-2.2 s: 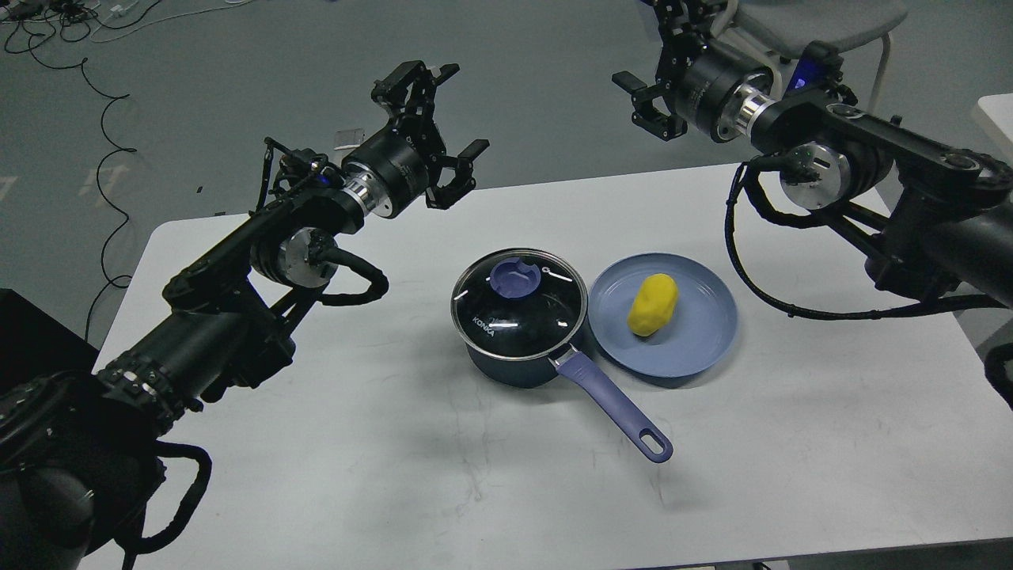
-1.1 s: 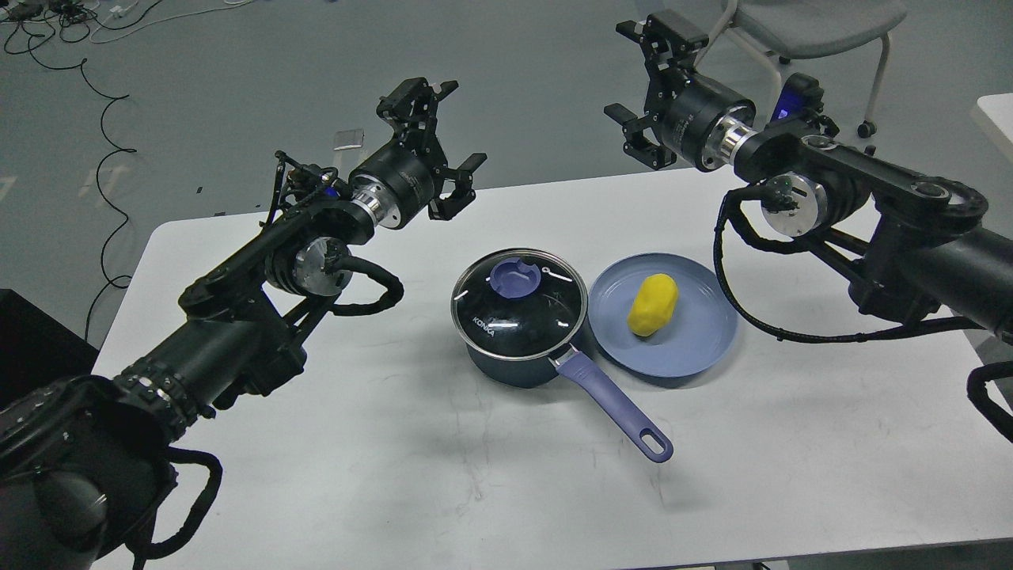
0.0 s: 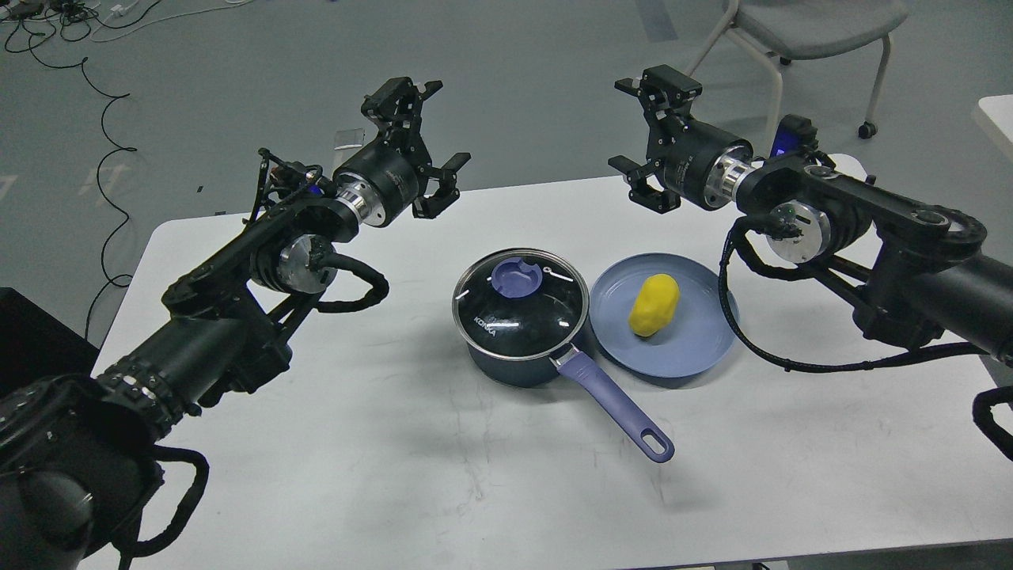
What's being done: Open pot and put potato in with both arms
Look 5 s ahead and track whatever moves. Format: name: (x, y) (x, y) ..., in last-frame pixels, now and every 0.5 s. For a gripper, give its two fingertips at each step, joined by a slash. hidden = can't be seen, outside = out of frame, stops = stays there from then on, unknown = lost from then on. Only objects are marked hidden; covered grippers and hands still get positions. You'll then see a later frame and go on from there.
glass lid with blue knob: (519, 302) (519, 302) (519, 302) (519, 302) (519, 302) (519, 302) (519, 302) (521, 301) (523, 300) (505, 282) (432, 255)
robot's left gripper: (437, 81)/(466, 146) (470, 60)/(444, 110) (510, 172)/(456, 143) (541, 295)/(497, 250) (552, 301)/(508, 259) (545, 304)/(503, 262) (546, 309)/(510, 270) (546, 309)/(515, 274) (545, 300)/(523, 275) (546, 281)/(525, 257) (436, 241)/(415, 218)
robot's right gripper: (615, 85)/(607, 157) (645, 71)/(634, 143) (711, 78)/(687, 149) (727, 82)/(701, 152) (745, 82)/(719, 153) (761, 77)/(734, 148) (762, 78)/(735, 149) (765, 77)/(739, 148) (765, 79)/(739, 150) (764, 80)/(739, 151) (761, 73)/(735, 144)

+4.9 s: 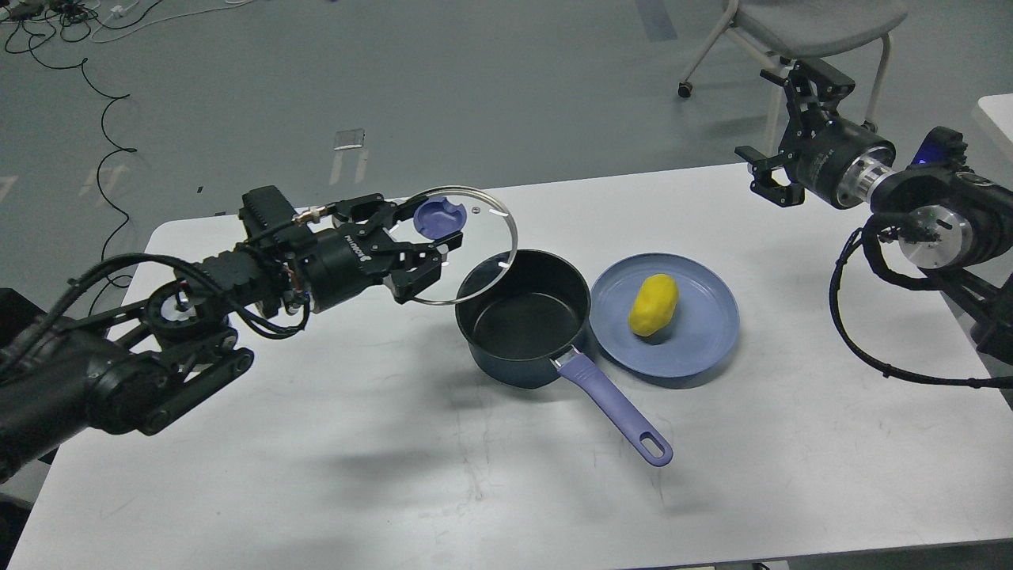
glass lid with blue knob: (454, 244) (327, 307) (323, 357) (332, 352) stops
yellow potato: (654, 304) (654, 304) (654, 304) (654, 304) (654, 304) (654, 304) (654, 304) (664, 307) (659, 268) (518, 260) (530, 322)
robot's left gripper: (465, 238)/(443, 216) (337, 301)/(314, 282) (335, 343)/(311, 329) (350, 346)/(310, 327) (321, 299)/(274, 294) (172, 78)/(158, 124) (154, 86)/(142, 134) (154, 104)/(141, 150) (154, 109)/(140, 155) (150, 107)/(136, 153) (151, 99)/(140, 146)
robot's right gripper: (761, 73)/(736, 144) (765, 74)/(741, 145) (765, 73)/(740, 144) (769, 74)/(745, 145) (745, 73)/(734, 143) (653, 249)/(699, 245) (631, 300)/(678, 288) (634, 314)/(656, 307) (634, 256)/(648, 252) (489, 255)/(507, 249) (482, 271)/(531, 267)

